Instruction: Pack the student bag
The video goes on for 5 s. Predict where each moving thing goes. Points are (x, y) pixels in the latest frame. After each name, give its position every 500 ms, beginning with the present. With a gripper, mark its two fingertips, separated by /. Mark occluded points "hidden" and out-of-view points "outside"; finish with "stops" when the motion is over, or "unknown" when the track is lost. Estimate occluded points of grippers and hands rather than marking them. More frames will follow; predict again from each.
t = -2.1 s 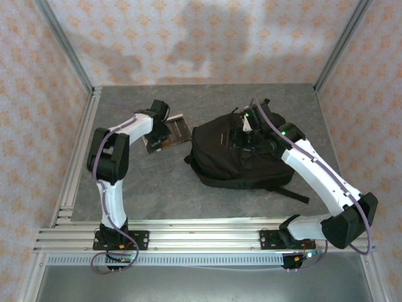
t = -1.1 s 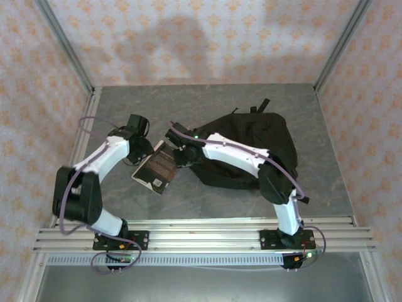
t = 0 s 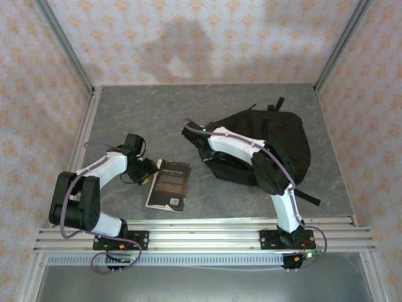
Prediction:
dark brown paperback book: (169, 186) (169, 186) (169, 186) (168, 186) (171, 184) (171, 182) (177, 159) (181, 131) (183, 103) stops
robot's left gripper: (148, 179)/(156, 173) (143, 170)/(152, 165) (149, 179)/(158, 174) (153, 181)/(159, 178) (155, 180)/(159, 178) (157, 179)/(160, 178) (153, 169)/(163, 160) (158, 143)/(166, 122) (161, 124)/(166, 103) (165, 103)/(166, 93) (175, 96)/(175, 91)
robot's right gripper: (216, 153)/(216, 153) (198, 146)/(209, 143) (186, 177)/(196, 176) (180, 177)/(189, 178) (180, 172)/(188, 176) (172, 172)/(177, 175) (183, 158)/(185, 159) (187, 113)/(188, 115) (193, 94)/(193, 96) (203, 96)/(203, 98) (205, 99)/(205, 101)

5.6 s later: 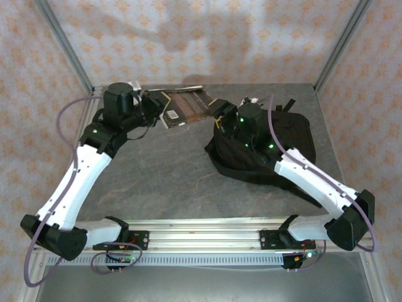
dark brown paperback book: (184, 106) (170, 134) (159, 155) (158, 151) (172, 138) (192, 137) (204, 137) (218, 136) (228, 138) (231, 140) hidden
black backpack: (264, 147) (264, 147) (264, 147) (261, 147) (246, 148) (242, 150) (242, 150) (243, 148) (244, 145) (243, 145) (234, 148)
robot's left gripper: (167, 101)/(168, 99) (149, 130)/(151, 129) (148, 146)/(149, 145) (145, 146)/(146, 144) (159, 129)/(161, 128) (179, 131)/(181, 130) (191, 129)/(192, 128) (213, 127)/(214, 126) (229, 131)/(237, 124) (187, 123)/(198, 115) (148, 134)/(159, 124)
robot's right gripper: (211, 104)/(216, 114) (216, 112)/(235, 118) (210, 114)/(224, 118) (222, 123)/(222, 123) (219, 116)/(219, 116) (224, 112)/(224, 112) (222, 111)/(222, 111) (221, 109)/(221, 110) (218, 110)/(218, 110) (219, 118)/(219, 118) (187, 133)/(187, 133)

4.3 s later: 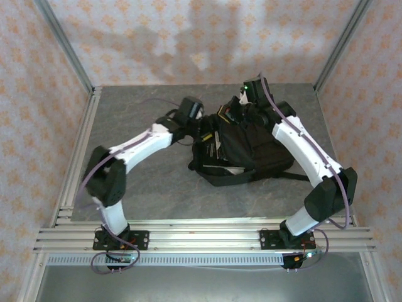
black backpack: (244, 145) (241, 145) (222, 152) (226, 155) (227, 155) (217, 146) (214, 143) (214, 143) (214, 143) (214, 143) (211, 143)
robot's left gripper: (211, 133)/(222, 125) (152, 133)/(162, 123) (152, 132)/(163, 122) (189, 129)/(200, 124) (192, 128)/(192, 128) (173, 143)/(173, 143) (173, 142)/(173, 142) (173, 142)/(173, 142) (173, 143)/(173, 143) (172, 143)/(172, 143) (169, 143)/(169, 143)
robot's right gripper: (220, 114)/(220, 114) (201, 123)/(201, 123) (191, 163)/(191, 163) (211, 169)/(211, 169) (225, 162)/(225, 162) (230, 154)/(241, 152) (201, 162)/(212, 152) (182, 164)/(190, 149) (182, 159)/(184, 154) (188, 163)/(188, 163) (197, 169)/(197, 169)

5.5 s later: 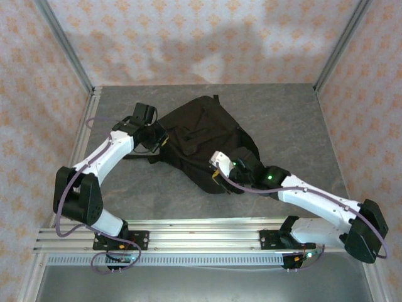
robot's left gripper: (165, 138)/(165, 138) (167, 129)/(172, 123) (165, 166)/(172, 160) (175, 165)/(182, 160) (179, 161)/(179, 161) (171, 160)/(171, 160) (168, 155)/(168, 155) (156, 161)/(163, 156) (165, 170)/(175, 164) (171, 170)/(176, 167) (165, 167)/(165, 167)
robot's right gripper: (215, 175)/(215, 175) (208, 176)/(208, 176) (192, 176)/(192, 176) (192, 178)/(192, 178) (197, 178)/(197, 178) (207, 178)/(207, 178) (206, 182)/(206, 182) (184, 183)/(184, 183) (183, 181)/(183, 181) (184, 180)/(184, 180) (200, 180)/(200, 180)

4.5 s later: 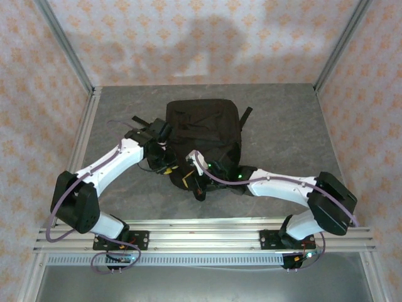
robot's left gripper: (171, 169)/(175, 167) (165, 167)/(165, 167) (163, 166)/(163, 166) (160, 166)/(160, 166) (155, 162)/(165, 156) (199, 165)/(210, 173) (212, 172)/(219, 184) (217, 180)/(217, 180) (216, 182)/(216, 182) (221, 196)/(221, 196) (228, 205)/(228, 205)
robot's right gripper: (184, 180)/(184, 180) (201, 180)/(201, 180) (218, 171)/(218, 171) (234, 163)/(234, 163) (228, 165)/(228, 165) (230, 165)/(230, 165) (232, 164)/(232, 164) (234, 162)/(234, 162) (242, 148)/(242, 148) (248, 135)/(248, 135) (255, 143)/(255, 143)

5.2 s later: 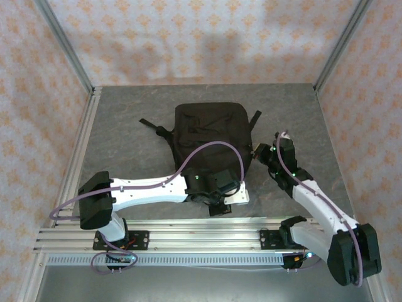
robot's left gripper: (228, 206)/(228, 206) (226, 187)/(231, 201) (196, 145)/(217, 161) (111, 150)/(135, 150) (118, 146)/(140, 144) (120, 143)/(142, 141) stops
robot's right gripper: (260, 147)/(260, 147) (258, 138)/(268, 142) (250, 129)/(273, 132) (250, 133)/(274, 131) (261, 130)/(285, 130) (272, 153)/(293, 158) (271, 135)/(292, 140) stops

